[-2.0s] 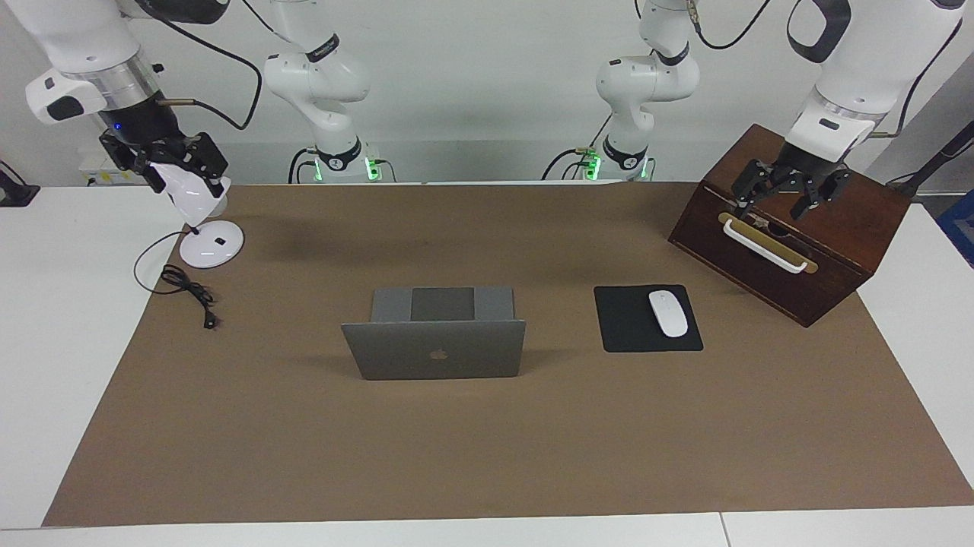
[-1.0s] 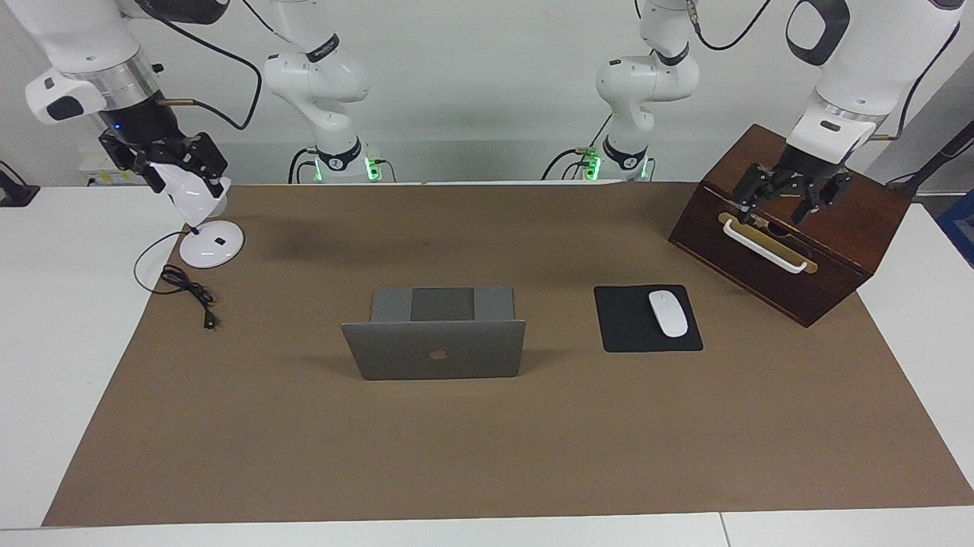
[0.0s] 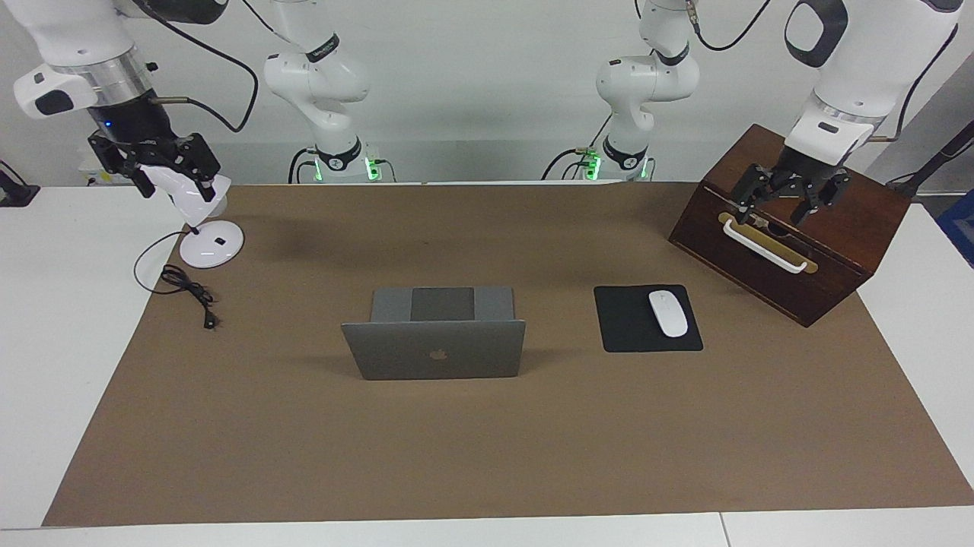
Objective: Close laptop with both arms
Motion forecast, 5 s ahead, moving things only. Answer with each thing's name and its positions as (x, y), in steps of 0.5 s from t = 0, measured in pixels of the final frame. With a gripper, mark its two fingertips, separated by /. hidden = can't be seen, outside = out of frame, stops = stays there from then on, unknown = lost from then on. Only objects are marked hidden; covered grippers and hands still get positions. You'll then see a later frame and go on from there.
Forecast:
robot's left gripper: (743, 220)/(795, 219) (744, 220)/(793, 220) (764, 228)/(770, 228) (742, 244)/(742, 244) (662, 264)/(662, 264) (600, 267)/(600, 268) (553, 282)/(554, 282) (525, 288)/(525, 288) (515, 302)/(515, 302) (509, 303)/(509, 303) (505, 303)/(505, 303)
robot's right gripper: (152, 195)/(208, 199) (148, 219)/(209, 220) (169, 255)/(230, 253) (174, 272)/(234, 269) (178, 281)/(240, 277) (200, 297)/(260, 292) (217, 318)/(274, 311) (242, 351)/(300, 340) (262, 363)/(330, 348) (290, 379)/(358, 363) (315, 386)/(374, 373)

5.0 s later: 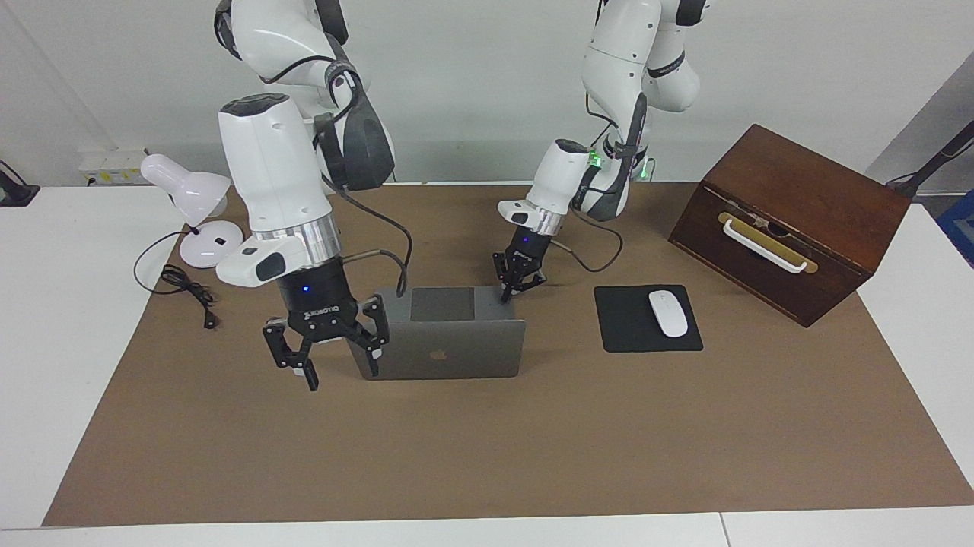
robot's right gripper: (315, 386)/(374, 373) (355, 392)/(362, 391) (358, 393)/(358, 393) (383, 386)/(383, 386) (383, 363)/(384, 363) (393, 341)/(393, 341) (405, 323)/(405, 323) (418, 316)/(419, 316) (430, 319)/(431, 319) (443, 321)/(443, 321) (443, 324)/(444, 324)

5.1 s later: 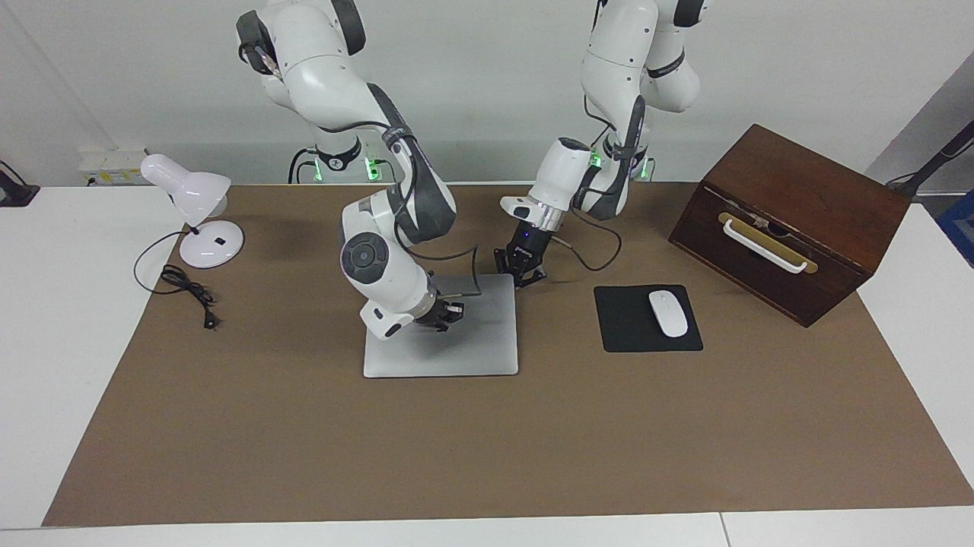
robot's left gripper: (505, 299)/(505, 299) (505, 299)/(505, 299) (505, 299)/(505, 299) (505, 299)/(505, 299) (514, 295)/(514, 295) (554, 260)/(554, 260) (594, 228)/(594, 228) (637, 206)/(673, 214) (701, 203)/(751, 207) (747, 196)/(799, 197) (742, 218)/(793, 219)
robot's right gripper: (444, 323)/(445, 323) (443, 323)/(443, 323) (382, 323)/(399, 322) (254, 270)/(307, 262) (160, 224)/(223, 219) (129, 200)/(191, 199) (139, 191)/(201, 189) stops

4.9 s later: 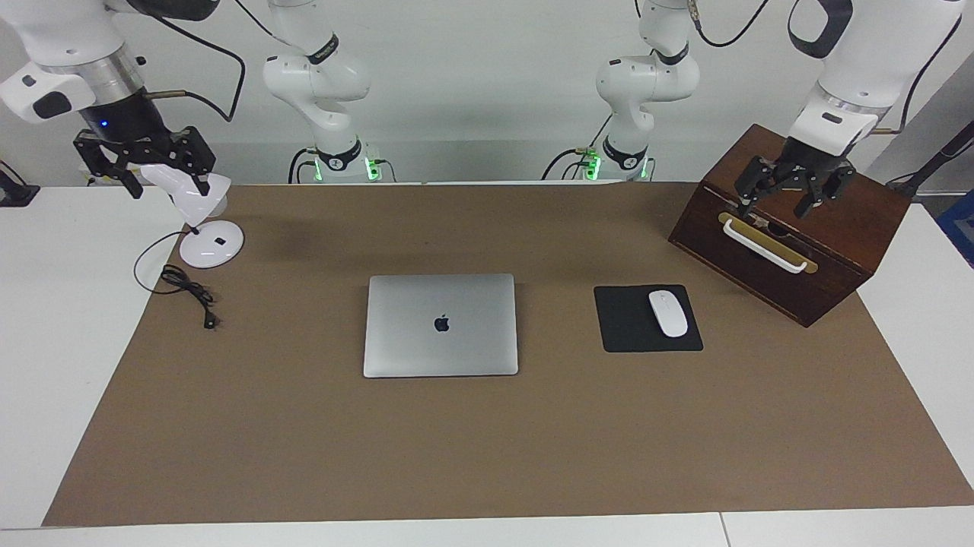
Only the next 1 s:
robot's right gripper: (141, 195)/(203, 193) (142, 195)/(205, 193) (156, 209)/(216, 206)

